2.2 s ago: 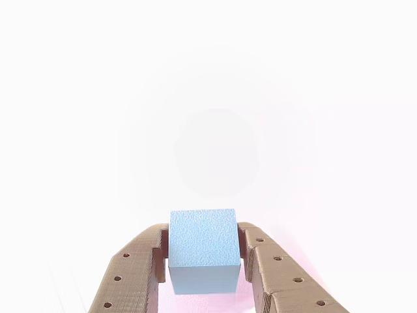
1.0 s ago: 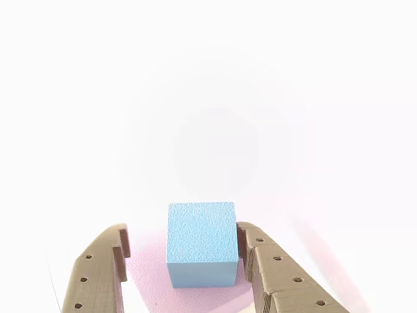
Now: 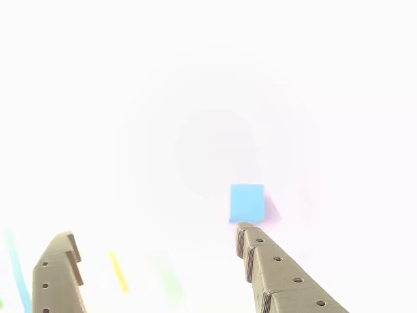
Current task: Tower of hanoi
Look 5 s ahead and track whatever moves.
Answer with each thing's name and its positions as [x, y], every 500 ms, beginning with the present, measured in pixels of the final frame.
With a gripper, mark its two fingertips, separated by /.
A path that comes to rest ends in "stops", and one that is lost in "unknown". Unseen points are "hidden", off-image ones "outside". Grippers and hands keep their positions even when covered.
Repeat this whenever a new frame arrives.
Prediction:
small blue cube: [247, 203] [316, 202] [385, 200] hidden hidden hidden hidden hidden hidden hidden hidden
light green square block: [1, 303] [71, 235] [141, 167] [157, 159] [135, 190] [120, 220] [124, 215] [129, 209] [141, 225] [153, 229] [169, 233]
robot gripper: [68, 233]/[240, 226] [104, 230]/[241, 226] [140, 227]/[241, 226] [116, 237]/[241, 226] [51, 254]/[241, 226] [0, 269]/[240, 226] stops

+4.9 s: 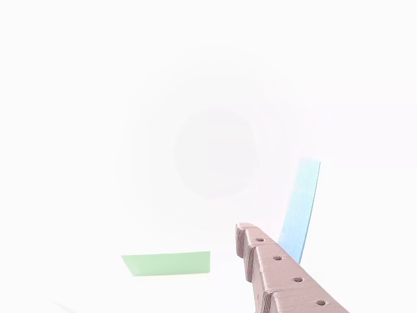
light green square block: [167, 230] [178, 241] [185, 245] [188, 248] stops
robot gripper: [0, 271]/[240, 226] [0, 271]/[240, 226] [0, 271]/[240, 226] [0, 271]/[240, 226] [0, 271]/[240, 226] [0, 271]/[240, 226] [0, 256]/[240, 226] [53, 240]/[240, 226] [111, 229]/[241, 226] [129, 228]/[242, 226] [136, 228]/[242, 226]

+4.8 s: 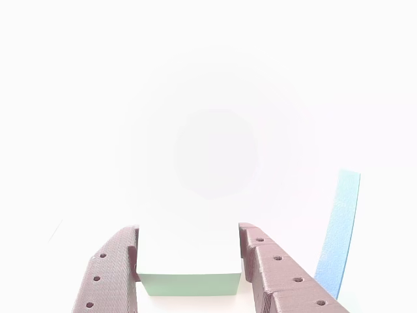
small blue cube: hidden hidden hidden hidden hidden [369, 193] [325, 159] [323, 157] [384, 214] [407, 229] [409, 209]

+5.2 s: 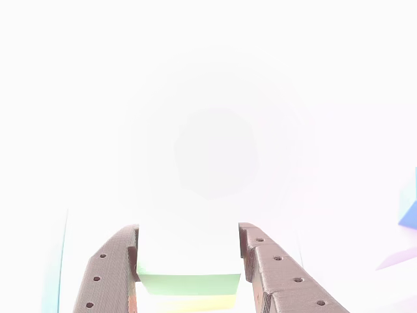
small blue cube: [410, 202] [414, 198] [416, 201] hidden [412, 217] [356, 215] [256, 158] [224, 134] [199, 130] [158, 150] [140, 203]
light green square block: [190, 247] [190, 247] [190, 248] [187, 254] [182, 268] [150, 267] [109, 219] [95, 196] [75, 200] [34, 230] [8, 261]
robot gripper: [136, 227]/[242, 226] [136, 227]/[242, 226] [136, 227]/[242, 226] [114, 229]/[241, 226] [59, 235]/[240, 226] [142, 228]/[241, 226] [170, 226]/[240, 226] [173, 226]/[240, 226] [155, 226]/[240, 226] [100, 231]/[240, 226] [33, 242]/[240, 226]

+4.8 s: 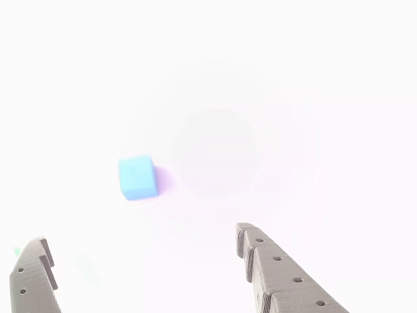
small blue cube: [138, 177] [142, 241] [150, 252] [158, 249] [174, 237] [196, 244] [198, 256] [198, 250] [199, 246] [203, 247] [204, 245]
robot gripper: [42, 239]/[240, 226] [20, 245]/[240, 226] [20, 245]/[240, 226] [20, 245]/[240, 226] [20, 245]/[240, 226] [20, 245]/[240, 226] [20, 245]/[240, 226] [20, 245]/[240, 226] [35, 241]/[240, 226] [88, 232]/[241, 225] [164, 226]/[242, 225]

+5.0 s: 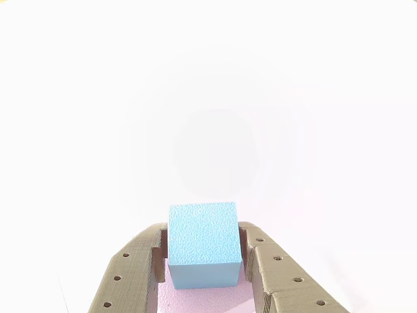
light green square block: hidden hidden [54, 306] [116, 207] [154, 187] [176, 220] [198, 254] [196, 262] [195, 270] [196, 270] [197, 265]
robot gripper: [164, 226]/[242, 225] [164, 226]/[242, 225] [164, 227]/[242, 225] [164, 226]/[242, 225] [164, 226]/[242, 226] [164, 227]/[242, 226] [164, 227]/[242, 226] [164, 227]/[242, 226] [164, 227]/[242, 226] [158, 227]/[242, 226] [150, 226]/[241, 226]

